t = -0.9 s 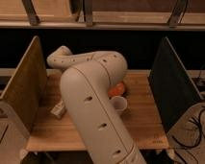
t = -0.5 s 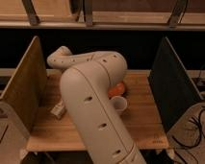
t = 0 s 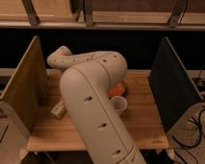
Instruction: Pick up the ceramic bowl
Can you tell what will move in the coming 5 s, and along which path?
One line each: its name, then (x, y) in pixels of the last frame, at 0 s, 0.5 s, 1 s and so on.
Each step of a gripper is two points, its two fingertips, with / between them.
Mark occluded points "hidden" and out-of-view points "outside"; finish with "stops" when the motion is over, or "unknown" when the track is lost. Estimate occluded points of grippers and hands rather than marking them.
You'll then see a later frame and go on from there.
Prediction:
robot's right gripper: (77, 96)/(95, 88) (77, 96)/(95, 88) (77, 96)/(95, 88) (79, 88)/(97, 80) (84, 75)/(102, 71) (87, 79)/(105, 76) (93, 86)/(111, 86) (95, 89)/(110, 90) (99, 88)/(104, 89) (98, 82)/(100, 83) (96, 84)/(98, 83)

